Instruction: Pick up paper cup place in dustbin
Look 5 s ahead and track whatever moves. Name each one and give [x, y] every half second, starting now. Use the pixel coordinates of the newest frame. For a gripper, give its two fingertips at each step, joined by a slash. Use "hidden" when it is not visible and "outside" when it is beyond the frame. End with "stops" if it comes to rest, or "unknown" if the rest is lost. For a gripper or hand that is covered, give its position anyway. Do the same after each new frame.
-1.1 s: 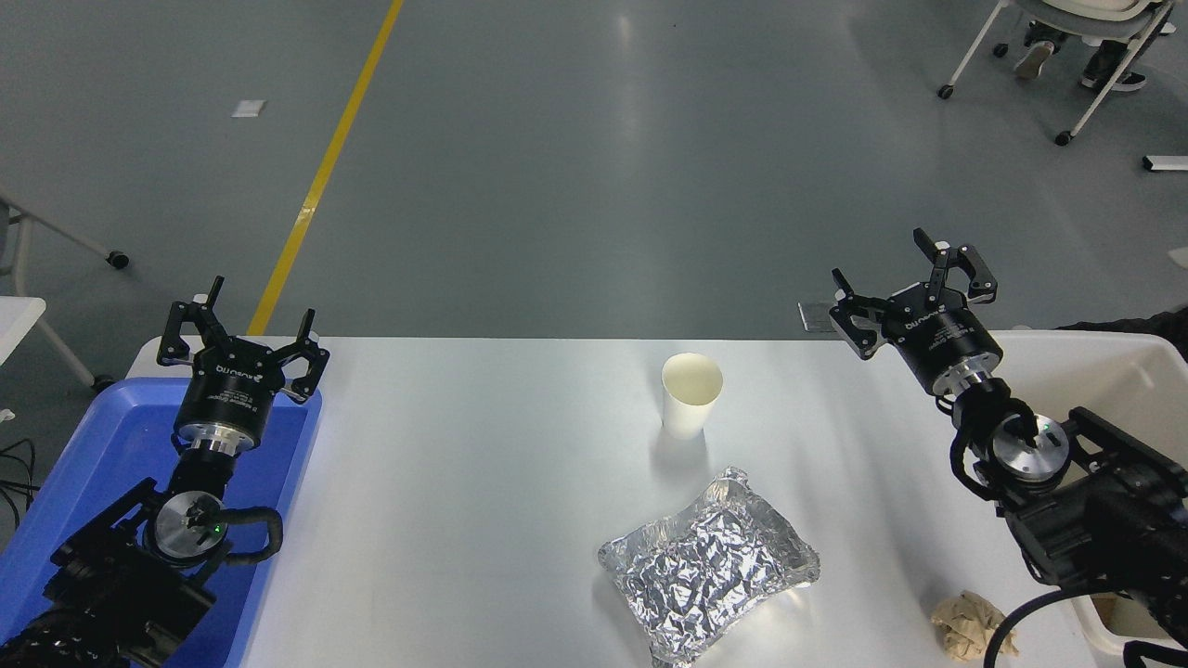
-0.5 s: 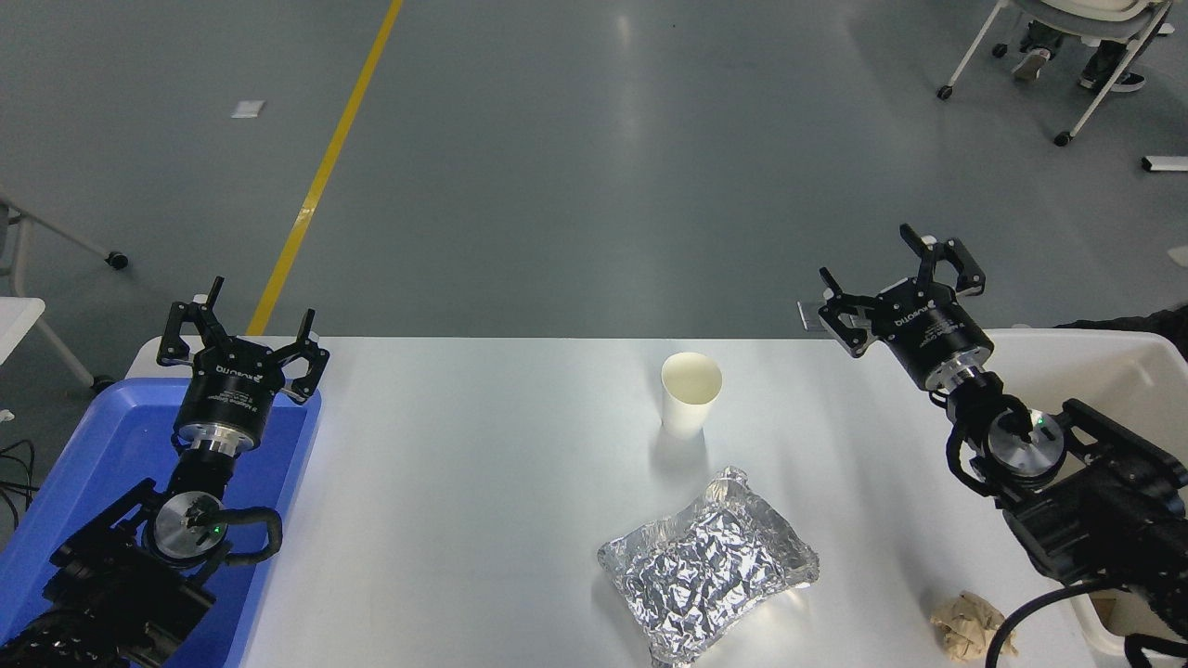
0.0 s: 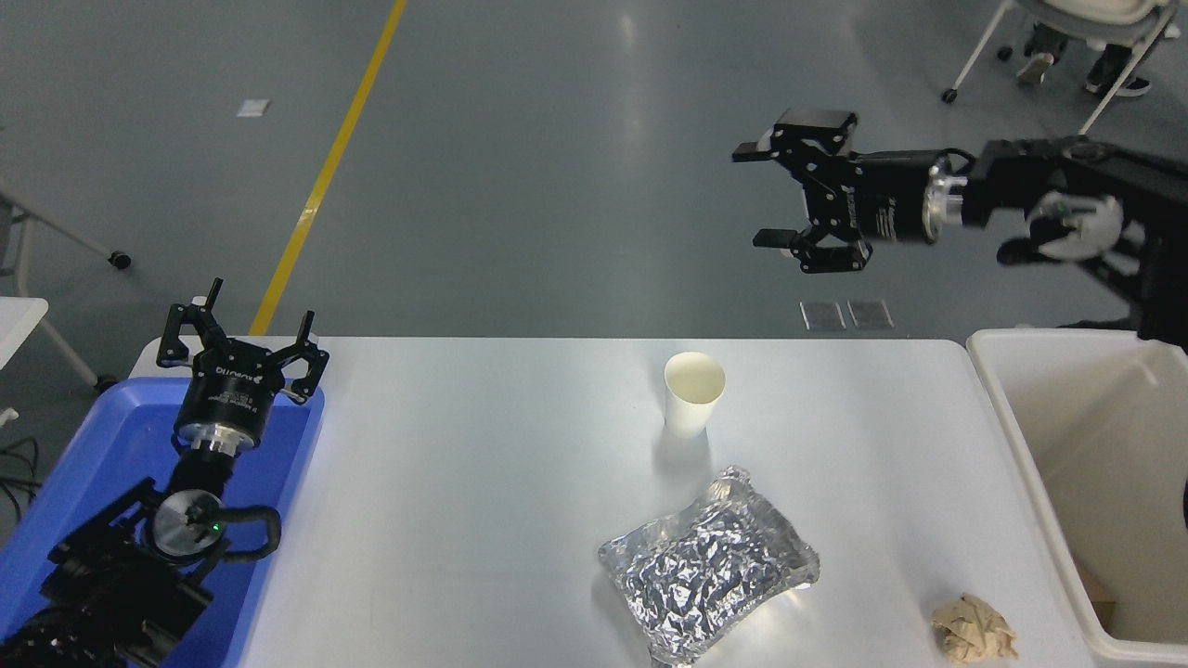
white paper cup: [691, 395] [691, 395] [691, 395] [691, 395] [691, 395] [691, 395] [691, 395] [689, 396] [685, 397] [679, 394] [704, 361]
robot's right gripper: [752, 147]/[755, 232] [742, 295]/[825, 308] [763, 356]/[864, 343] [747, 373]/[854, 358] [717, 390]/[819, 376] [699, 376]/[787, 361] [705, 327]/[779, 328] [697, 361]/[763, 374] [706, 403]/[711, 404] [708, 404]/[708, 404] [737, 364]/[737, 364]

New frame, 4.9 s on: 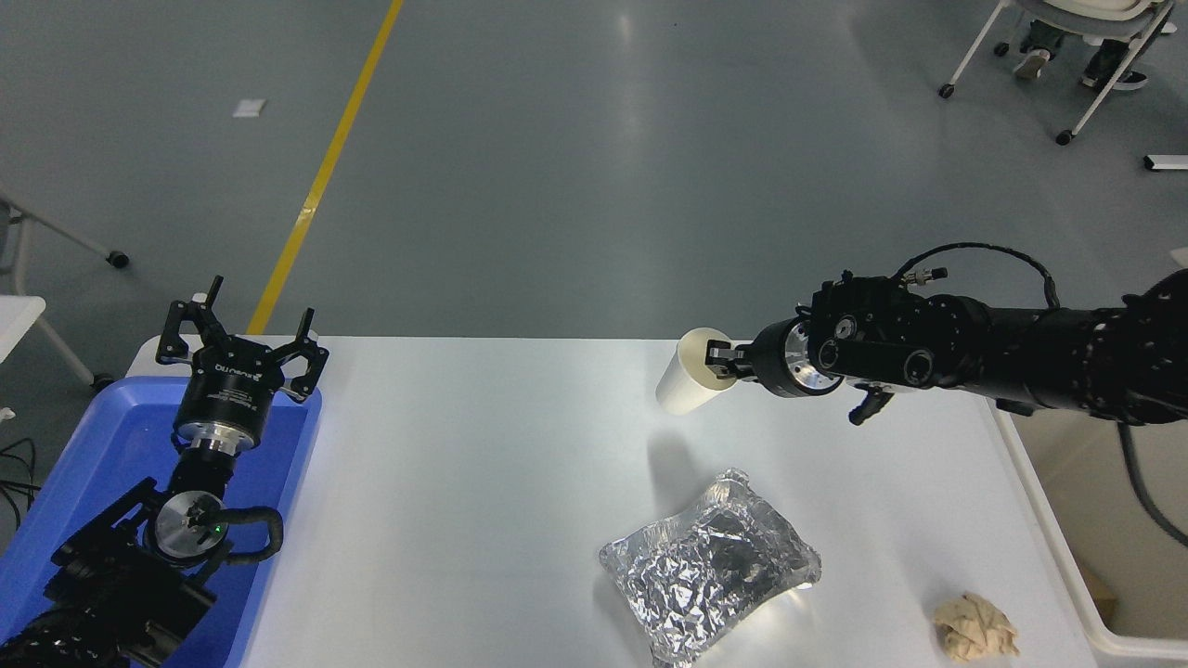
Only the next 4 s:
white paper cup: [694, 371] [760, 302] [851, 245] [950, 221] hidden [1108, 468] [1101, 479] hidden hidden
robot's right gripper: [725, 375]/[725, 375] [805, 298]/[805, 298] [837, 237]/[837, 237] [1097, 213]/[1097, 213] outside [1183, 445]/[1183, 445] [1106, 477]/[1177, 533] [1118, 446]/outside [999, 333]/[1088, 350]

